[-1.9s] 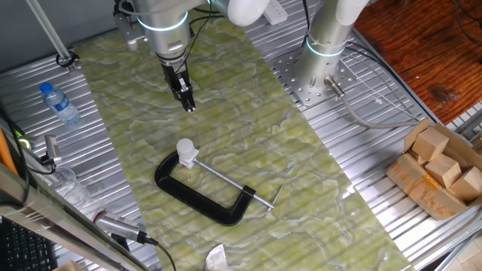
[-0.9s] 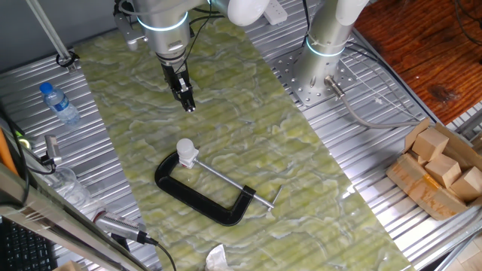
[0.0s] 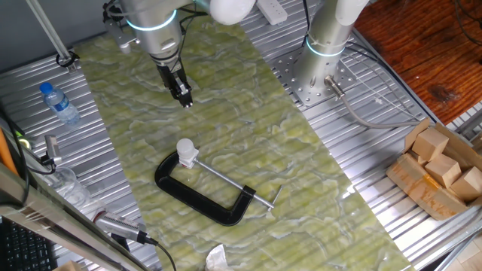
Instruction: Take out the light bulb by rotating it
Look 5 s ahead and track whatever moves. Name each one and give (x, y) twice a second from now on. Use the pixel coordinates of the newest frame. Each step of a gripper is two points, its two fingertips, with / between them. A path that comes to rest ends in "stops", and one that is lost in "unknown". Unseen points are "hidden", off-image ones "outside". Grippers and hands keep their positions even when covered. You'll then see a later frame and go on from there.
gripper: (191, 107)/(179, 93) (188, 103)/(184, 98) (186, 100)/(186, 100) (186, 100)/(186, 100) (186, 100)/(186, 100) (186, 100)/(186, 100) (186, 100)/(186, 100) (188, 104)/(188, 104) (189, 119)/(189, 119) (186, 129)/(186, 129) (186, 136)/(184, 135)

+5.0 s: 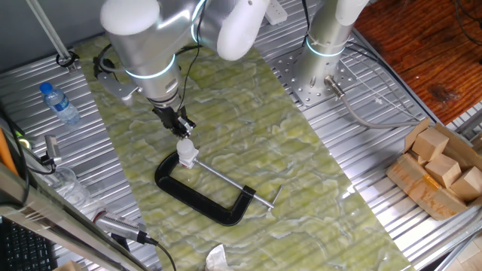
gripper: (186, 136)/(184, 135) (190, 143)/(182, 136) (194, 150)/(176, 134) (194, 154)/(177, 136) (194, 155)/(178, 138) (195, 157)/(179, 140) (197, 156)/(182, 138) (197, 158)/(182, 140) (195, 157)/(184, 143) stops

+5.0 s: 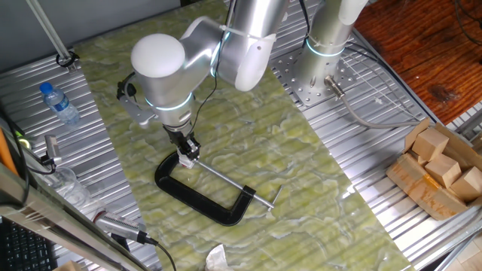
gripper: (195, 156)/(186, 146) (196, 155)/(185, 147) (197, 154)/(184, 148) (198, 152)/(183, 150) (198, 149)/(183, 152) (197, 148)/(184, 154) (198, 148)/(184, 154) (198, 149)/(182, 155) (201, 147)/(175, 153) (203, 151)/(172, 147) (199, 156)/(176, 142)

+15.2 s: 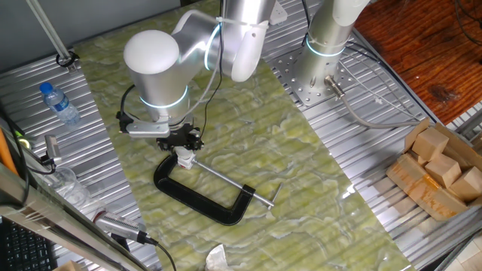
gripper: (197, 151)/(178, 151) (197, 151)/(178, 150) (196, 151)/(177, 148) (194, 153)/(178, 144) (193, 157)/(181, 145) stops

